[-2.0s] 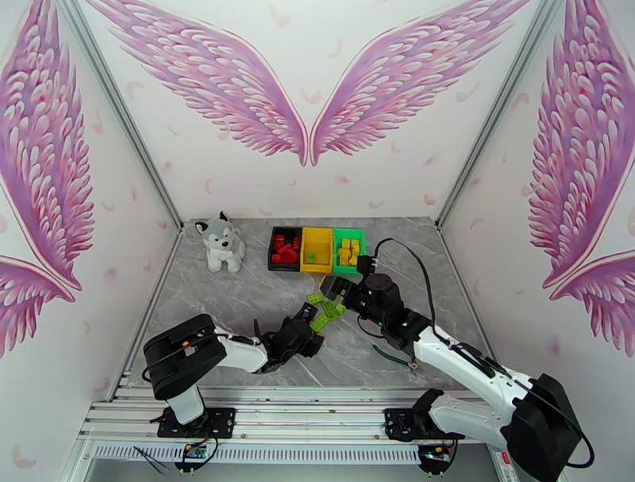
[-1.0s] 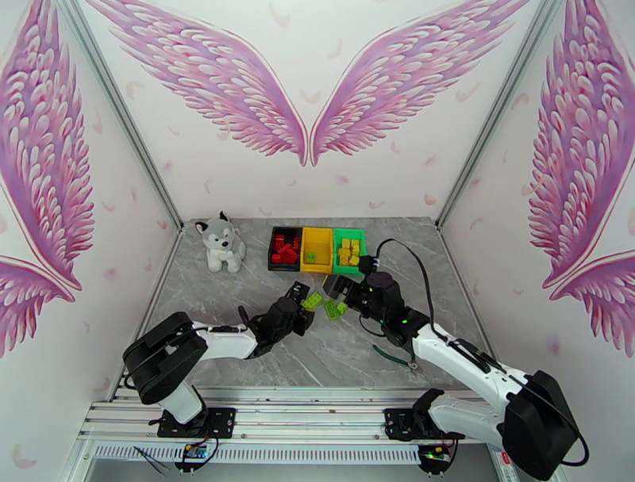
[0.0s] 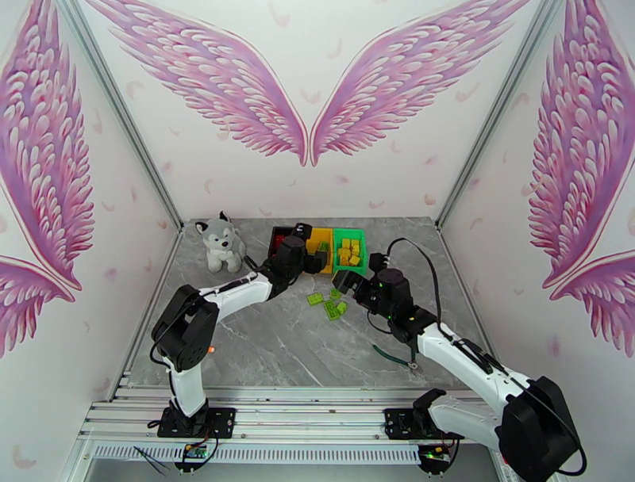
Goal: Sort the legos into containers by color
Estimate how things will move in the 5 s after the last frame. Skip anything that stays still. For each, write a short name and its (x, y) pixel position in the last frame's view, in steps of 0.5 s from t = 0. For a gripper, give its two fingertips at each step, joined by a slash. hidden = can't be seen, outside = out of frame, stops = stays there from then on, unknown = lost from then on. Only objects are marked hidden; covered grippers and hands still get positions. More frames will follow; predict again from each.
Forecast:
medium green lego brick: (315, 299) (315, 299) (315, 299) (315, 299) (315, 299) (313, 297) (313, 279) (315, 253) stops
left gripper: (303, 245)/(325, 255) (298, 272)/(319, 286) (294, 297)/(313, 314) (298, 304)/(315, 322) (303, 293)/(320, 307) (305, 292)/(317, 304) (307, 275)/(317, 287) (307, 252)/(322, 263) (305, 267)/(328, 280) (307, 304)/(334, 320) (315, 315)/(345, 327)

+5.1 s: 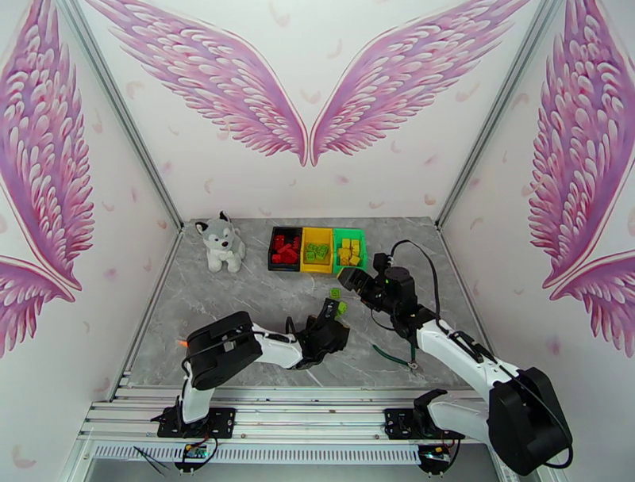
long green lego brick with label: (330, 309) (330, 309) (320, 310) (308, 291) (310, 256) (321, 252) stops
left gripper: (316, 315)/(347, 326) (319, 309)/(338, 314) (311, 312)/(328, 316) (301, 297)/(318, 301) (301, 256)/(318, 261) (302, 247)/(327, 254) (297, 272)/(321, 282) (304, 300)/(330, 315) (314, 309)/(339, 325) (325, 308)/(347, 322) (332, 306)/(347, 316)
right gripper: (340, 272)/(356, 294) (341, 273)/(357, 295) (340, 274)/(356, 295) (335, 276)/(352, 300) (336, 276)/(353, 301) (339, 273)/(356, 298) (339, 271)/(356, 295) (341, 271)/(357, 295) (344, 270)/(360, 294) (349, 270)/(366, 294) (355, 273)/(372, 296)

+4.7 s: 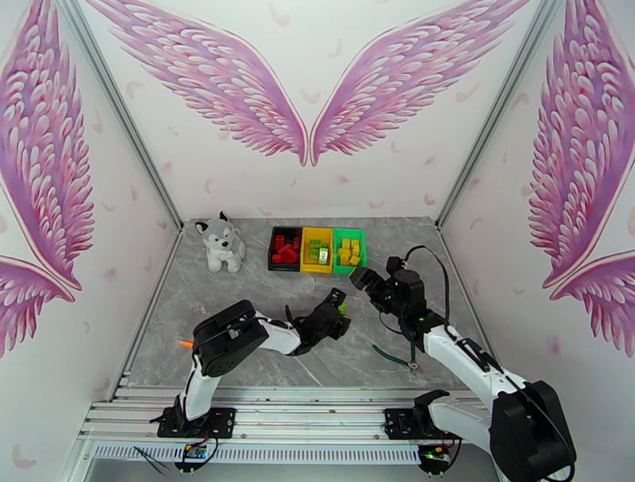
small green lego brick: (341, 308) (341, 308) (320, 287) (308, 274) hidden (315, 245) stops
left gripper: (329, 306)/(349, 318) (334, 305)/(346, 314) (314, 285)/(326, 293) (298, 256)/(316, 263) (295, 240)/(322, 247) (301, 262)/(328, 272) (308, 283)/(335, 294) (315, 296)/(342, 306) (320, 297)/(343, 304) (328, 293)/(343, 297) (322, 292)/(337, 296)

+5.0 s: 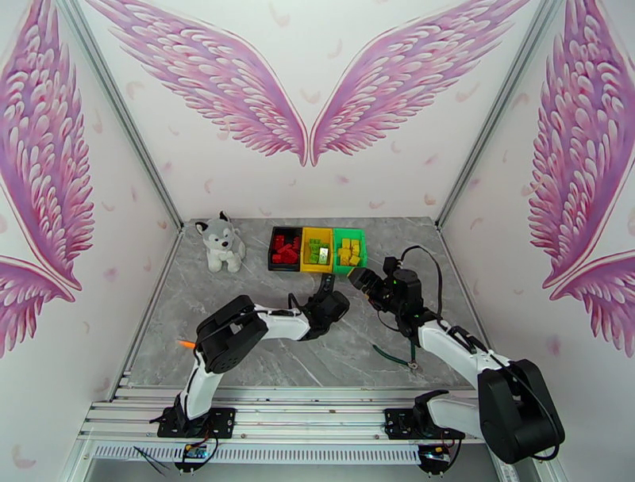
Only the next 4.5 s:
left gripper: (322, 292)/(337, 296) (311, 253)/(325, 257) (302, 248)/(324, 254) (282, 246)/(313, 250) (217, 250)/(264, 248) (186, 263)/(236, 256) (180, 281)/(222, 272) (179, 289)/(217, 280) (183, 284)/(221, 277) (182, 285)/(220, 277)
right gripper: (351, 272)/(368, 297) (351, 272)/(368, 297) (352, 272)/(368, 297) (355, 272)/(372, 296) (369, 272)/(391, 295) (376, 276)/(404, 293) (378, 281)/(413, 290) (380, 282)/(419, 284) stops

